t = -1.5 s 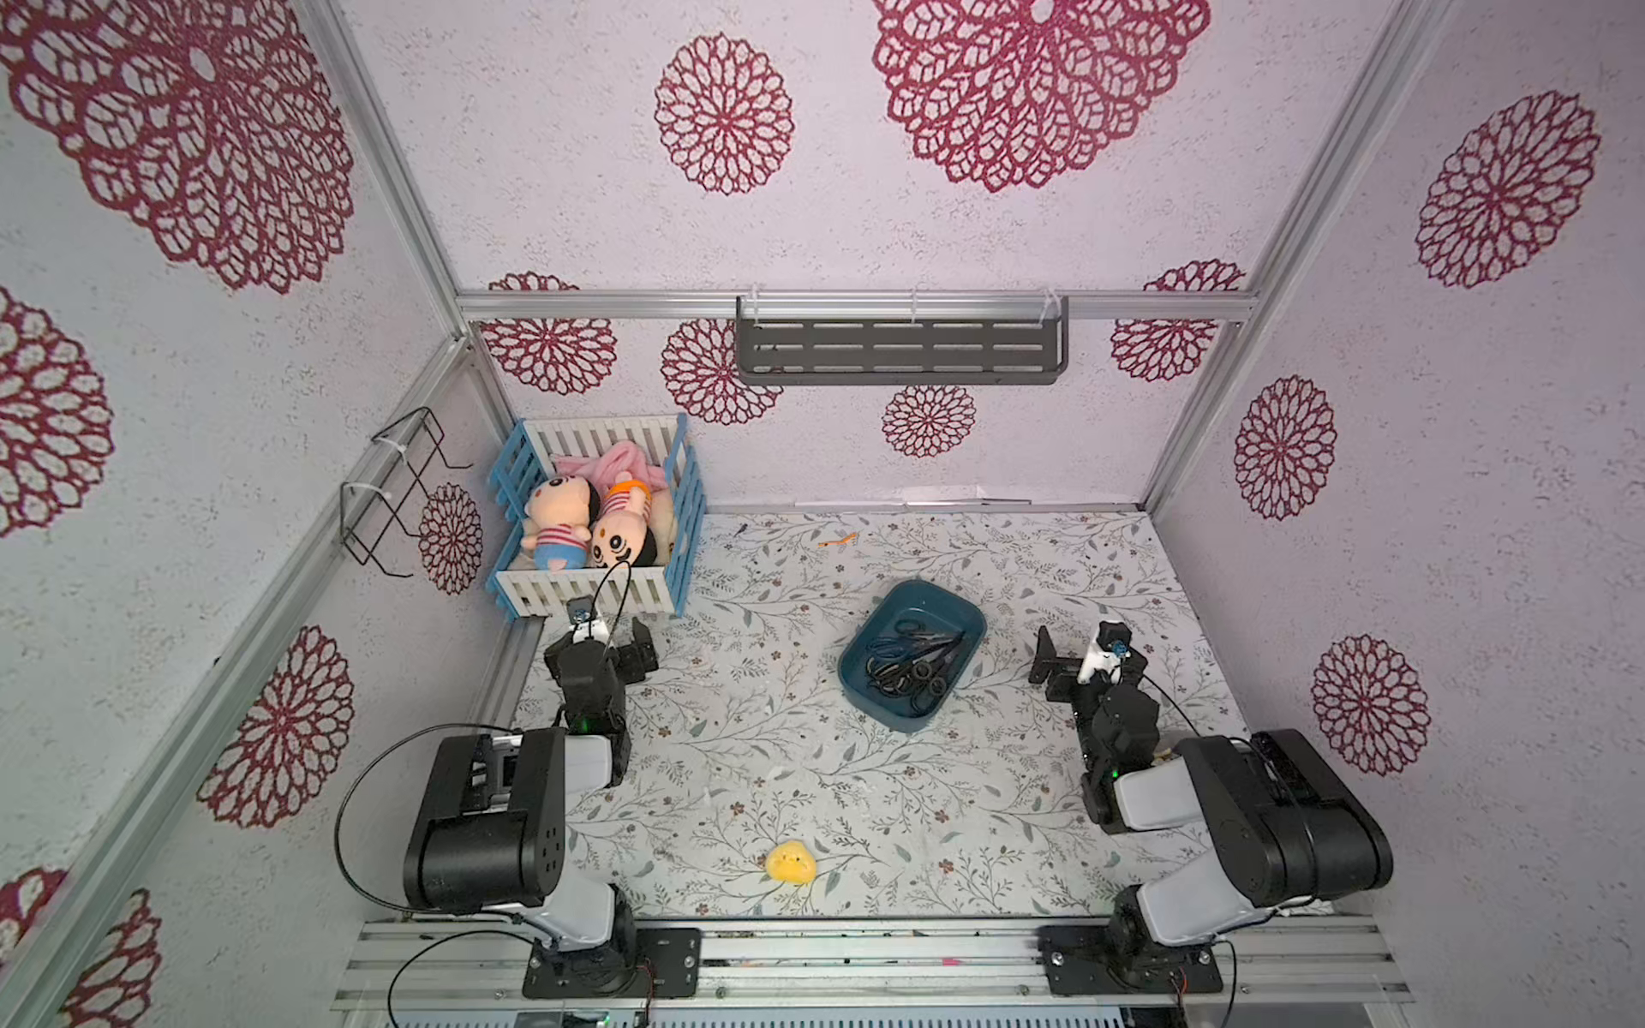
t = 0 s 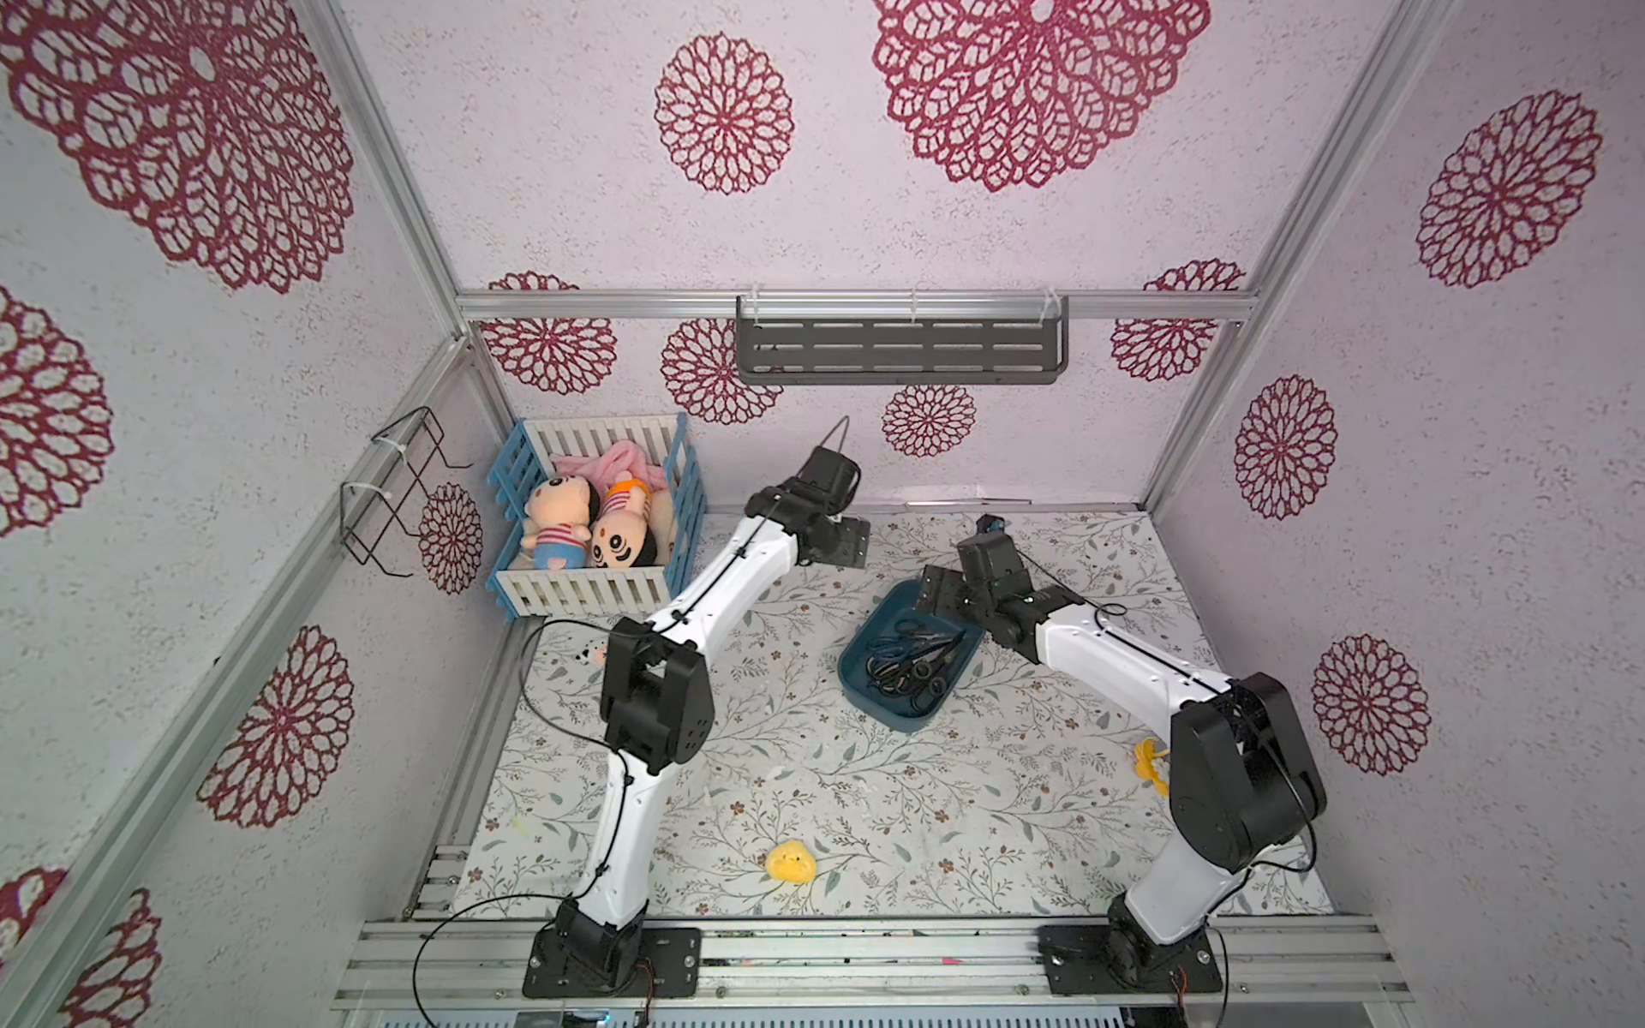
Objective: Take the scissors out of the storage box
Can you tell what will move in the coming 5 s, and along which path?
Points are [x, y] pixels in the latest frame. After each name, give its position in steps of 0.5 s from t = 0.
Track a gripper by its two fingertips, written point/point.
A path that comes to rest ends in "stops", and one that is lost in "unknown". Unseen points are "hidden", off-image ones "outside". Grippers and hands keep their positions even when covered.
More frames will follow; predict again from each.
teal storage box: [912, 653] [912, 653] [912, 653] [912, 653] [895, 631] [887, 623] stops
blue-handled scissors: [918, 637] [918, 637] [918, 637] [918, 637] [888, 618] [878, 612] [874, 609] [874, 609] hidden hidden hidden
small black scissors: [905, 668] [905, 668] [905, 668] [905, 668] [890, 647] [882, 639] stops
large all-black scissors: [915, 666] [915, 666] [915, 666] [915, 666] [900, 644] [892, 636] stops
black-handled scissors with silver blades: [920, 671] [920, 671] [920, 671] [920, 671] [905, 649] [897, 641] stops
robot's left gripper: [805, 540]/[856, 546] [846, 595]/[886, 599] [849, 622]/[885, 625] [864, 626]/[877, 626] [850, 628]/[855, 626] [814, 616]/[842, 606] [859, 581]/[882, 577] [860, 619]/[881, 617] [864, 636]/[882, 634] [876, 636]/[877, 636] [873, 597]/[874, 597]
robot's right gripper: [924, 583]/[982, 596] [937, 622]/[996, 637] [938, 622]/[996, 638] [940, 624]/[999, 639] [938, 623]/[997, 639] [916, 616]/[975, 625] [922, 605]/[982, 616] stops

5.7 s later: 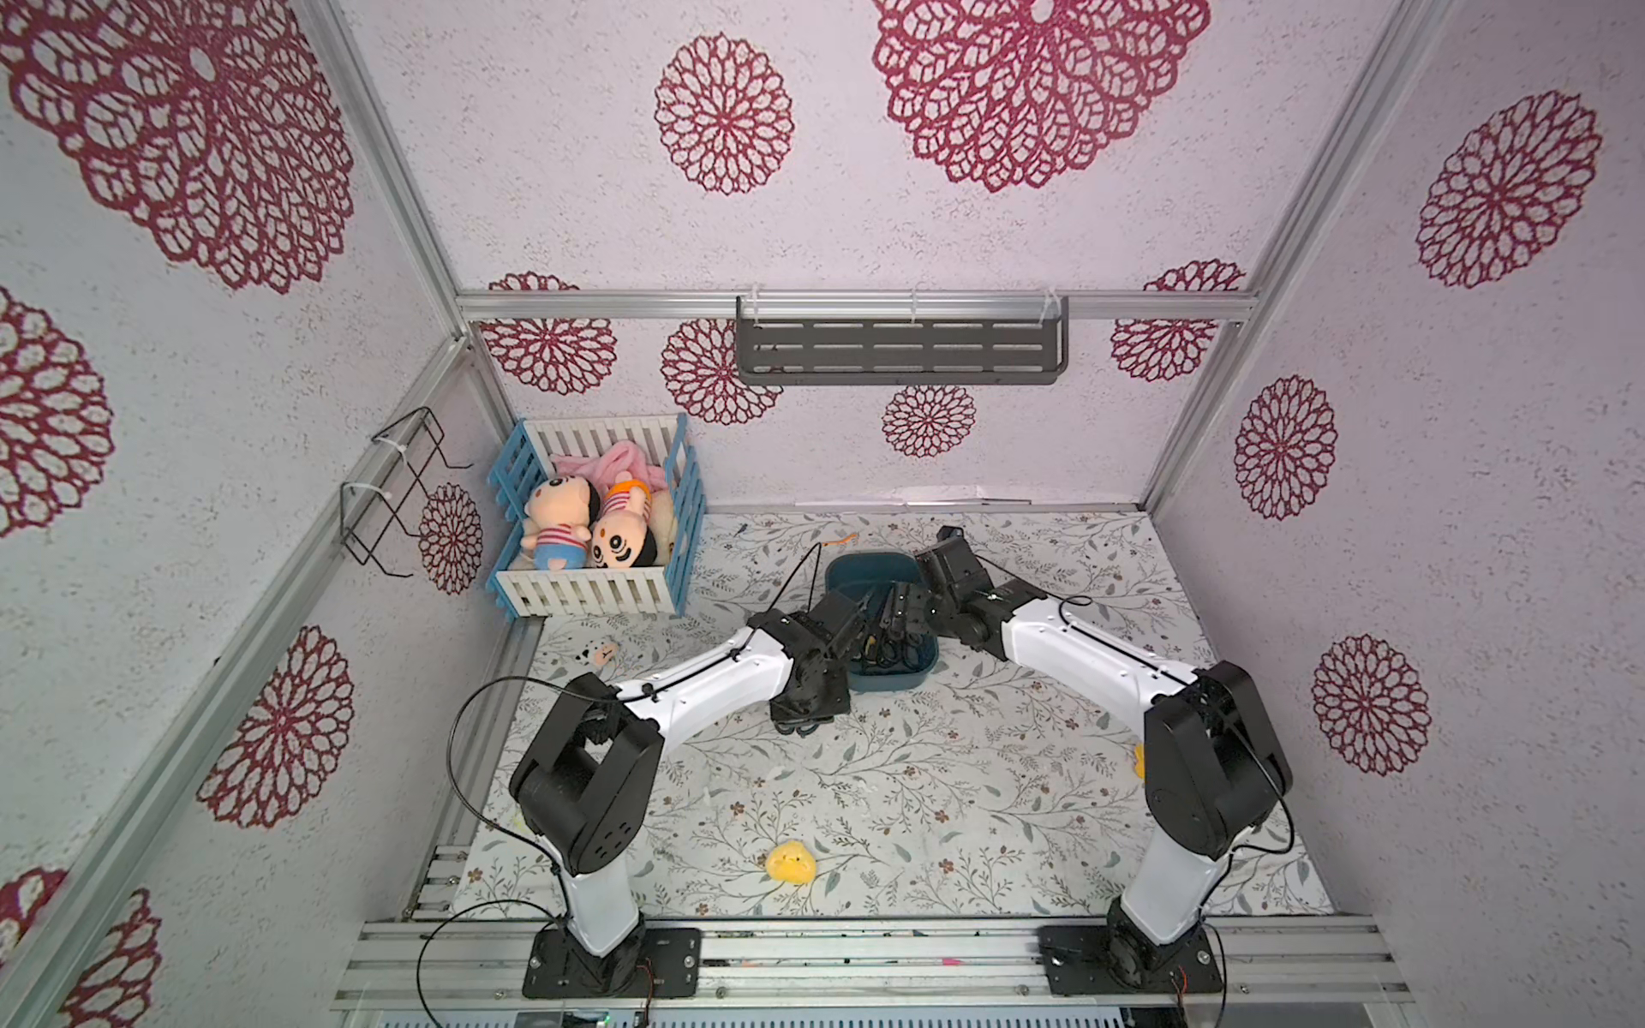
small black scissors: [876, 635] [876, 635] [876, 635] hidden hidden hidden hidden hidden hidden hidden [853, 730]
robot's left gripper: [819, 714]/[820, 714] [816, 731]/[819, 730] [800, 709]/[825, 703] [752, 673]/[776, 665] [748, 662]/[771, 654] [764, 636]/[788, 628] [748, 659]/[773, 649] [756, 655]/[783, 645] stops
robot's right gripper: [898, 606]/[947, 611] [883, 616]/[908, 618] [877, 619]/[893, 621] [879, 627]/[888, 628] [880, 625]/[884, 625] [833, 644]/[837, 643] [842, 796]/[845, 796] [854, 782]/[857, 782] [847, 739]/[849, 739] [837, 747]/[838, 747] [833, 740]/[845, 741]

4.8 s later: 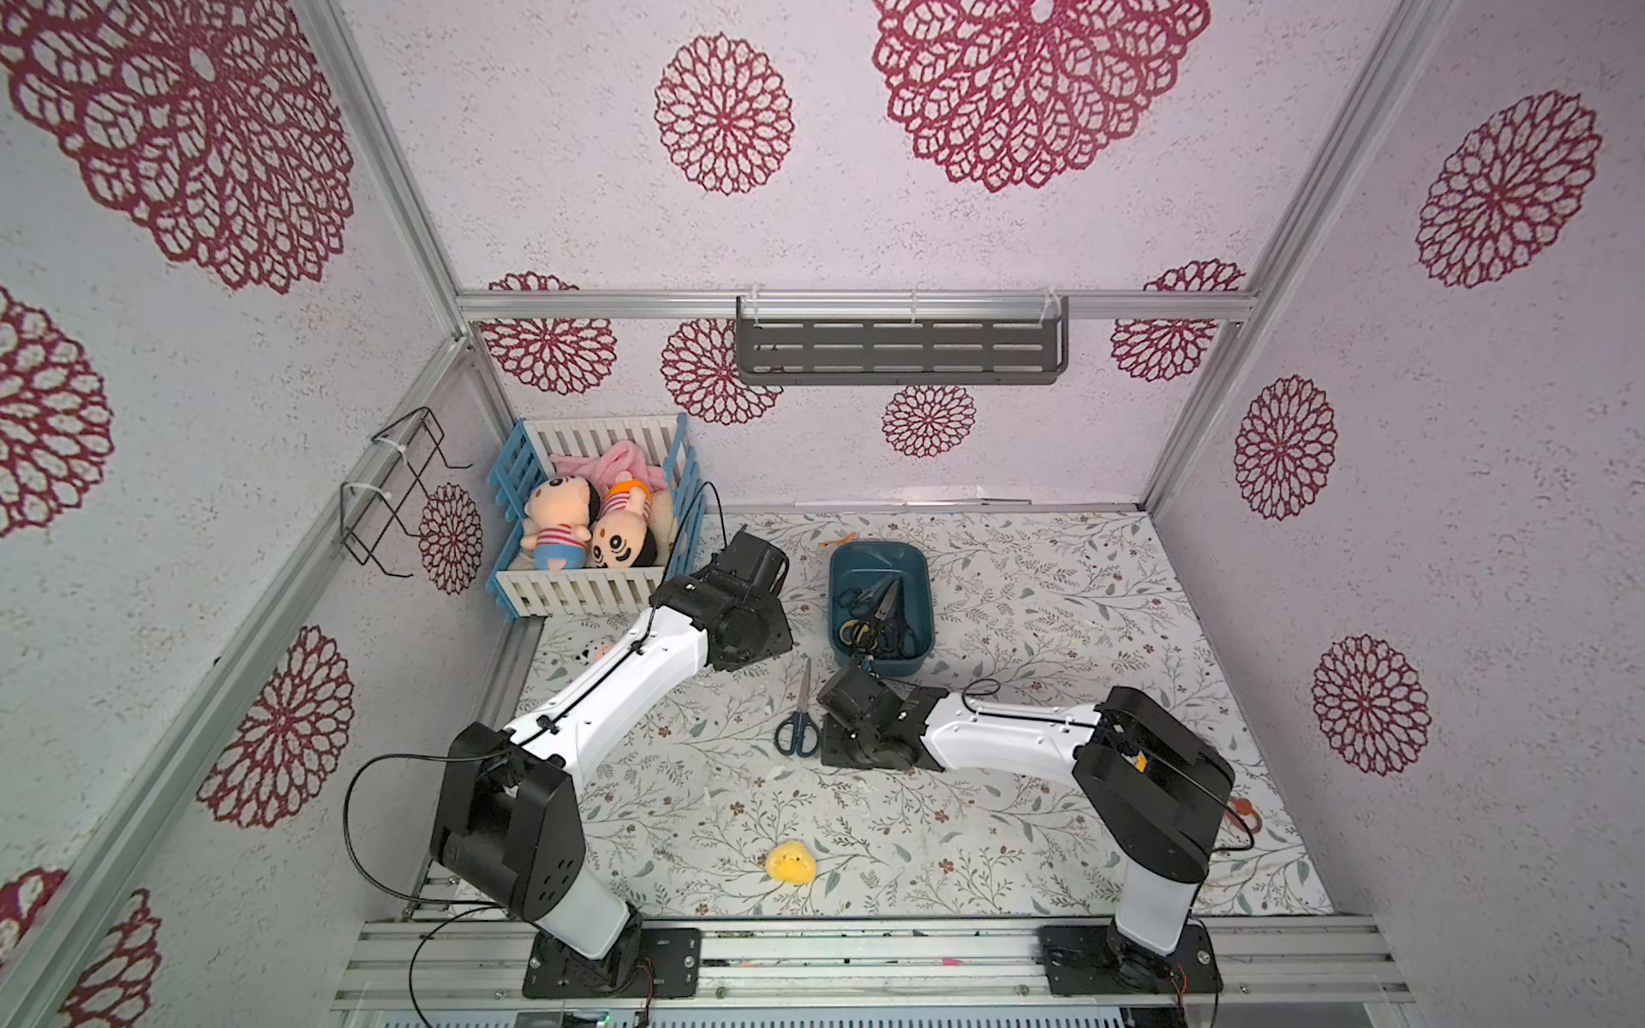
robot's right gripper: [834, 746]/[836, 746] [848, 657]/[865, 659] [863, 621]/[880, 622] [867, 627]/[885, 631] [867, 623]/[875, 625] [875, 604]/[884, 606] [873, 632]/[881, 633] stops

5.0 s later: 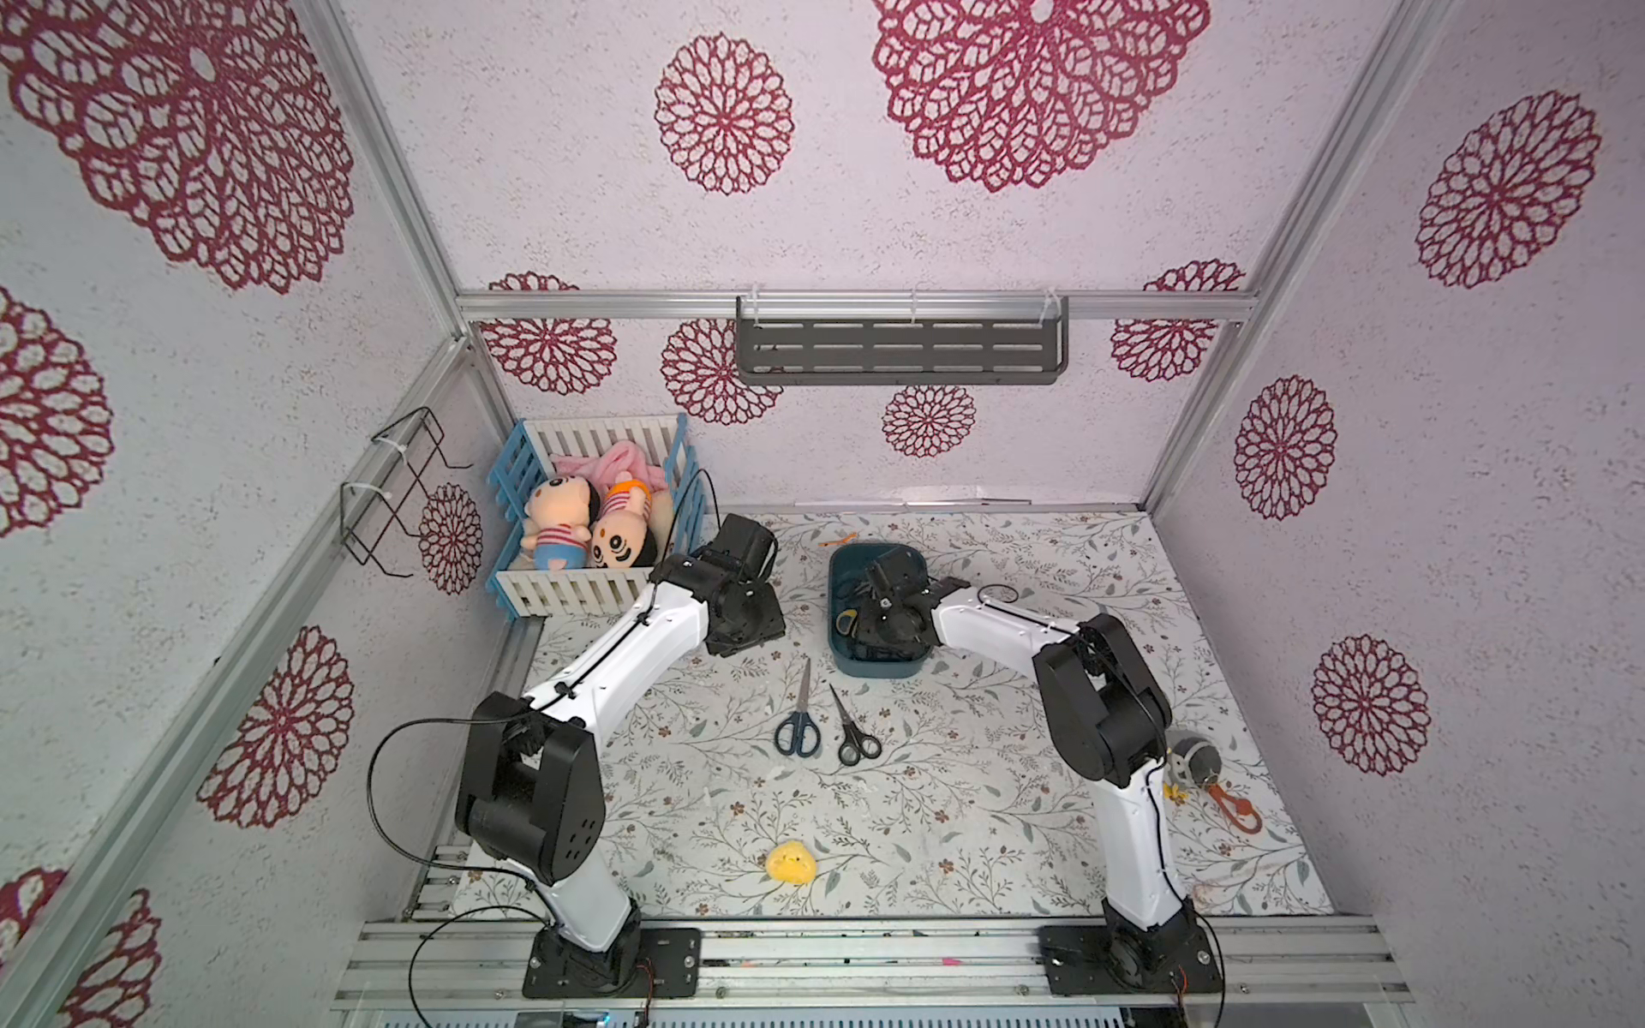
robot's right gripper: [871, 633]/[876, 634] [872, 610]/[875, 610] [911, 623]/[914, 624] [901, 765]/[904, 766] [887, 742]/[891, 743] [887, 736]/[892, 737] [866, 720]/[878, 721] [845, 749]/[863, 747] [848, 750]/[866, 748] [842, 748]/[855, 749] [839, 729]/[865, 731]

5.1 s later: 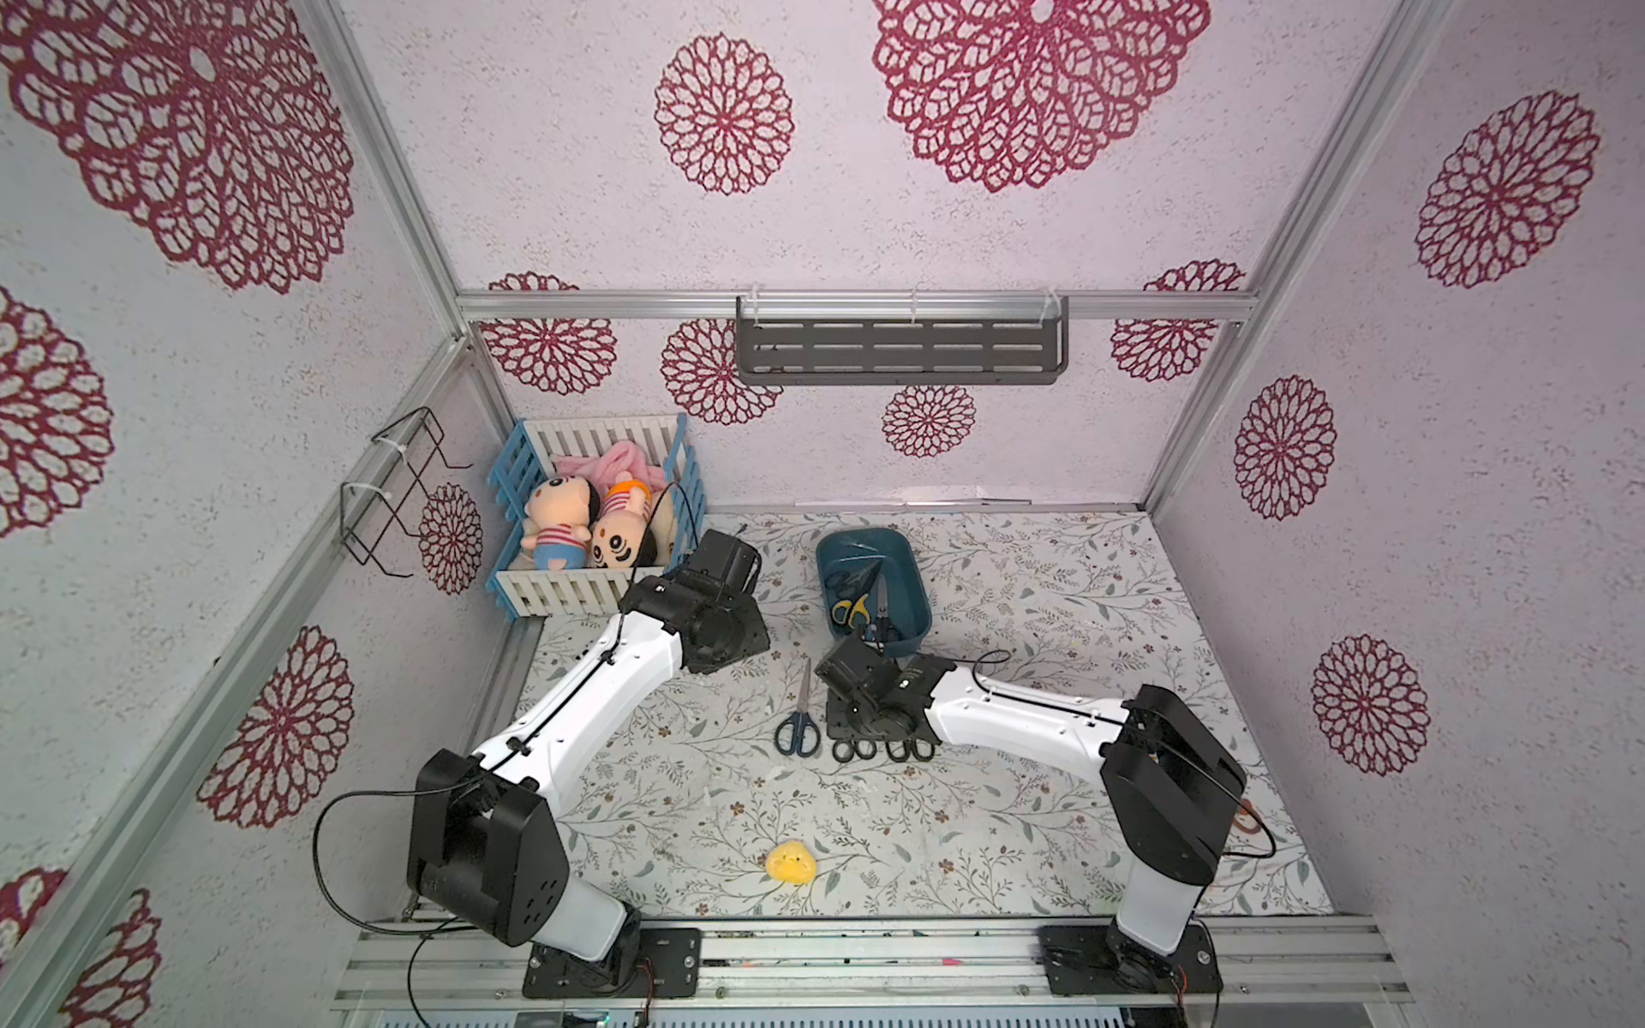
black-handled scissors with silver blades: [882, 612] [882, 612] [882, 612] [881, 611] [876, 606] [874, 604] [874, 604] [874, 604] [875, 594] [879, 578] hidden
robot's left gripper: [730, 650]/[758, 638] [734, 635]/[762, 624] [737, 642]/[765, 631] [739, 633]/[767, 622] [732, 632]/[760, 620] [726, 627]/[753, 615] [728, 622]/[755, 610] [728, 630]/[755, 618] [720, 627]/[747, 615] [723, 610]/[750, 597] [727, 601]/[754, 589]
robot's right gripper: [834, 716]/[861, 717] [863, 585]/[891, 589] [864, 600]/[889, 603] [869, 620]/[893, 622] [871, 605]/[876, 605] [868, 573]/[873, 574] [864, 616]/[884, 616] [874, 620]/[889, 621] [874, 601]/[883, 602] [884, 581]/[894, 582] [958, 679]/[969, 680]

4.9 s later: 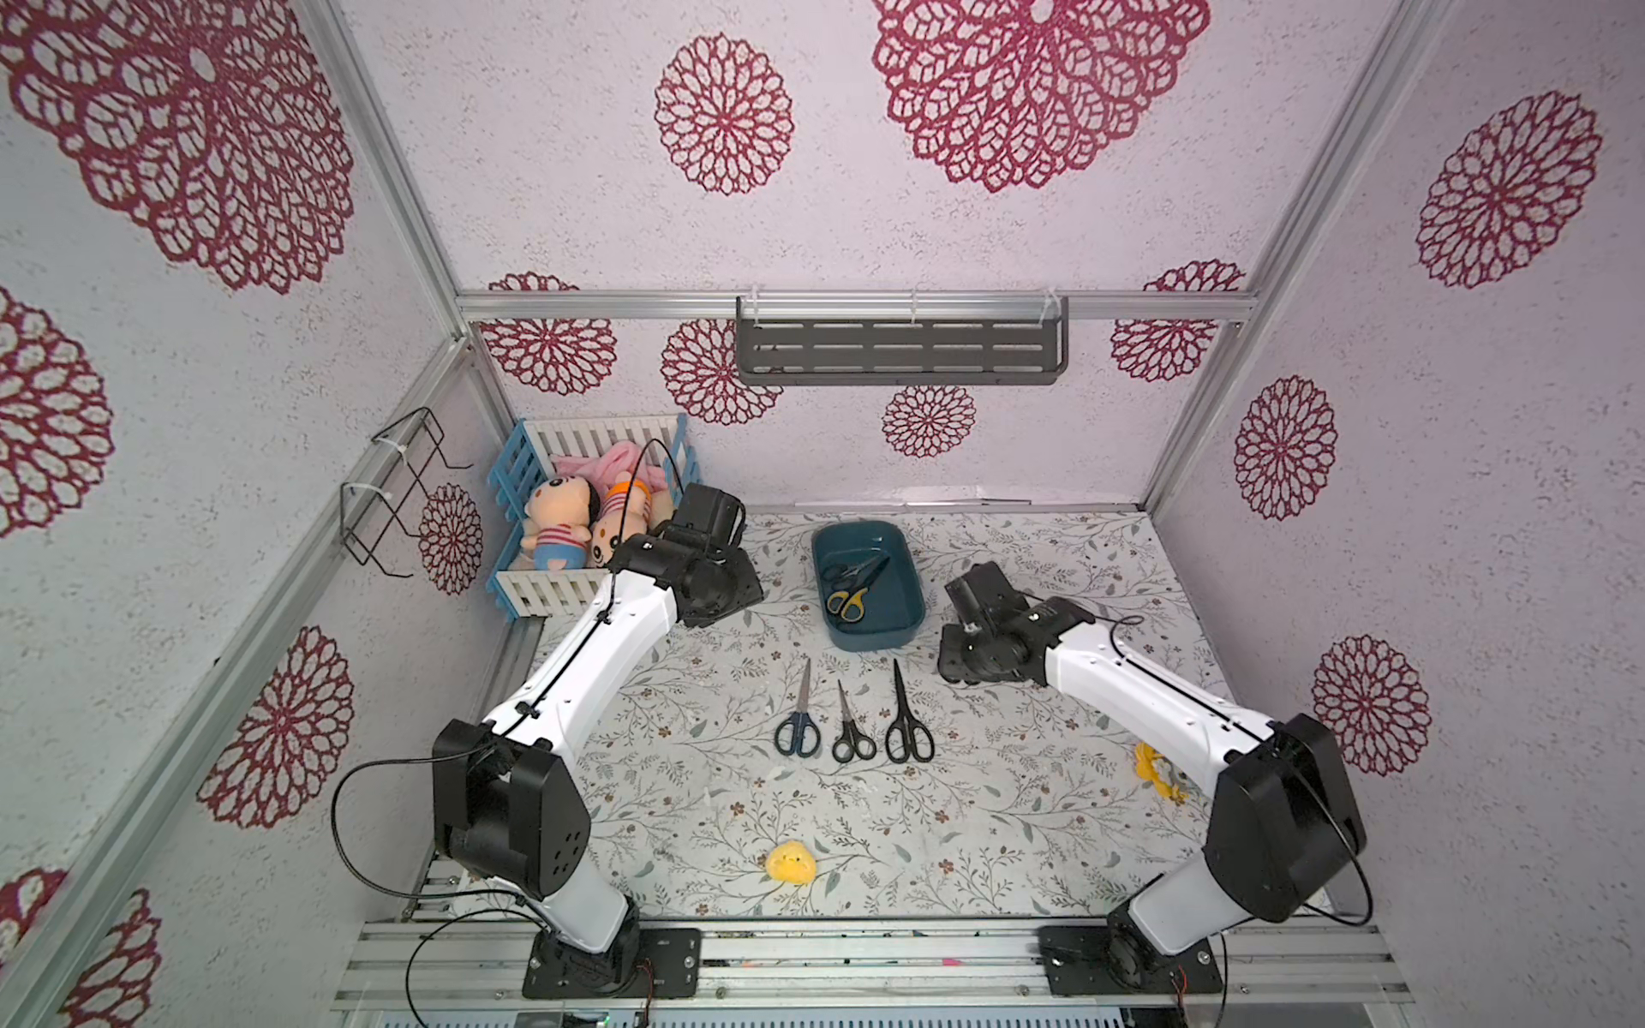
robot's left gripper: [726, 603]/[753, 590] [739, 604]/[766, 592] [737, 606]/[765, 594] [753, 589]/[781, 578] [826, 570]/[851, 564] [841, 593]/[866, 588] [839, 606]/[863, 603] [851, 618]/[875, 612] [846, 606]/[872, 603] [834, 603]/[861, 605] [835, 613]/[861, 618]
robot's right gripper: [953, 658]/[964, 659] [953, 727]/[963, 727] [956, 735]/[966, 736] [945, 723]/[971, 723] [938, 665]/[970, 668] [925, 657]/[956, 661] [910, 640]/[941, 644] [901, 637]/[932, 641] stops

